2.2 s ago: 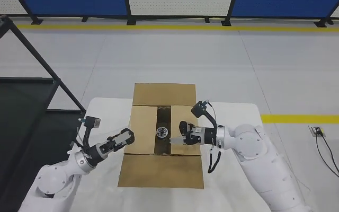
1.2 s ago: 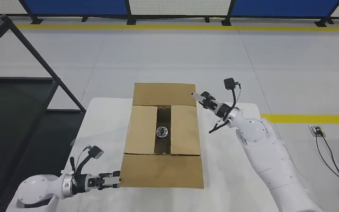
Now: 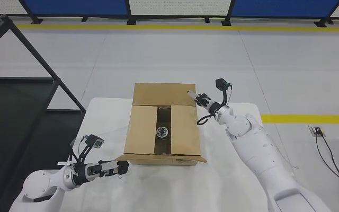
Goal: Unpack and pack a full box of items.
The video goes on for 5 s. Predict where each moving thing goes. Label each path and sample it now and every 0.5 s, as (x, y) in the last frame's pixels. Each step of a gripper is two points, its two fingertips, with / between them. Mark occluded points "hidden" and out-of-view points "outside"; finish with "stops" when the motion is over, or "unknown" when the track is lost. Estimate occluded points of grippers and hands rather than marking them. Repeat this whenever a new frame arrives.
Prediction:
brown cardboard box: (163, 126) (163, 126) (163, 130) (161, 134) stops
robot's left gripper: (128, 164)/(116, 163) (127, 162)/(115, 162) (127, 149)/(119, 146) (129, 141)/(128, 139) (131, 137)/(131, 135) (134, 132)/(138, 129) (133, 126)/(137, 123) (95, 124)/(85, 115) (100, 130)/(89, 119) (108, 150)/(98, 132) (113, 140)/(98, 123)
robot's right gripper: (187, 91)/(201, 97) (187, 89)/(196, 94) (189, 89)/(195, 90) (181, 92)/(187, 96) (177, 95)/(185, 101) (177, 104)/(183, 117) (176, 110)/(182, 123) (178, 113)/(183, 124) stops

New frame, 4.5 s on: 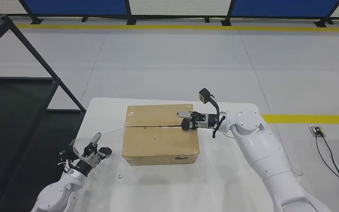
clear tape strip: (97, 137) (96, 134) (95, 130) (95, 125) (96, 120) (96, 117) (97, 115) (95, 117) (94, 119) (90, 116) (90, 116)
robot's left gripper: (108, 150)/(98, 132) (113, 140)/(98, 123) (108, 128)/(85, 114) (101, 121)/(74, 108) (104, 117)/(81, 102) (105, 114)/(81, 98) (106, 112)/(79, 97) (97, 114)/(67, 104) (101, 116)/(73, 104) (93, 113)/(61, 104) (92, 113)/(60, 105)

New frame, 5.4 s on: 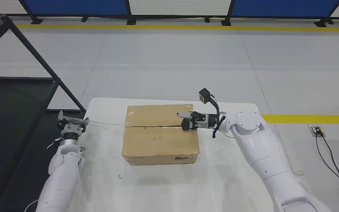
clear tape strip: (91, 122) (92, 129) (92, 132) (89, 135) (88, 137) (92, 136) (95, 135) (95, 135) (95, 131) (92, 121) (91, 111)
robot's left gripper: (88, 120)/(58, 111) (83, 128)/(53, 120) (81, 131)/(51, 123) (67, 138)/(39, 130) (54, 146)/(26, 137) (55, 141)/(26, 134) (88, 148)/(62, 136) (103, 143)/(87, 128) (104, 131)/(86, 114) (98, 120)/(75, 104) (99, 110)/(73, 95)

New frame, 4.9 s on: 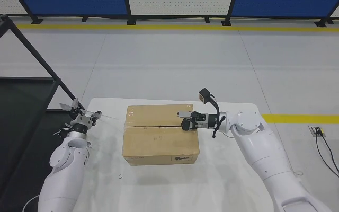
clear tape strip: (92, 114) (85, 105) (74, 105) (74, 105) (78, 103) (83, 99) (102, 102) (124, 106) (145, 112) (158, 122) (161, 127)
robot's left gripper: (99, 113)/(74, 98) (99, 102)/(67, 90) (87, 103)/(50, 97) (90, 103)/(51, 98) (97, 102)/(57, 97) (104, 101)/(66, 96) (121, 101)/(88, 97) (139, 103)/(116, 97) (147, 104)/(130, 98) (156, 109)/(144, 103) (157, 108)/(145, 103)
robot's right gripper: (178, 113)/(183, 124) (178, 113)/(183, 124) (174, 113)/(181, 124) (173, 114)/(180, 125) (177, 109)/(183, 122) (178, 110)/(184, 123) (181, 109)/(187, 123) (186, 109)/(190, 123) (190, 110)/(193, 124) (200, 110)/(200, 124) (209, 114)/(206, 127)

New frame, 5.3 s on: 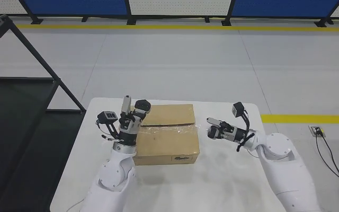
clear tape strip: (162, 129) (161, 129) (161, 129) (160, 128) (160, 127) (157, 126) (152, 126) (147, 126) (144, 126) (140, 127) (133, 128)
robot's left gripper: (145, 102)/(126, 98) (92, 100)/(61, 94) (84, 111)/(55, 102) (89, 116)/(63, 106) (92, 120)/(68, 109) (91, 122)/(68, 111) (92, 123)/(69, 112) (95, 126)/(74, 114) (98, 129)/(79, 116) stops
robot's right gripper: (208, 118)/(209, 131) (202, 123)/(208, 132) (197, 126)/(197, 126) (191, 121)/(191, 121) (183, 120)/(183, 120) (178, 116)/(178, 117) (171, 118)/(171, 118) (159, 118)/(159, 118) (150, 124)/(150, 124) (149, 129)/(149, 128) (140, 132)/(141, 132)

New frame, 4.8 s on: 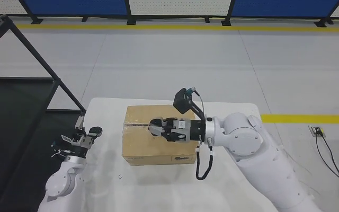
clear tape strip: (138, 127) (126, 129) (121, 130) (121, 129) (121, 129) (122, 129) (123, 130) (121, 130) (120, 114) (101, 105) (97, 97)
robot's left gripper: (98, 128)/(80, 116) (98, 130)/(80, 117) (99, 130)/(80, 117) (108, 139)/(83, 133) (109, 136)/(103, 134) (124, 144)/(124, 144) (128, 139)/(128, 139) (129, 139)/(129, 138) (124, 137)/(124, 137) (90, 129)/(90, 129) (65, 125)/(65, 125)
robot's right gripper: (148, 128)/(148, 128) (132, 137)/(132, 136) (125, 139)/(125, 139) (126, 130)/(126, 129) (126, 129)/(126, 128) (125, 129)/(125, 129) (122, 135)/(122, 135) (117, 129)/(117, 129) (117, 102)/(117, 102) (113, 87)/(113, 86) (116, 69)/(117, 69)

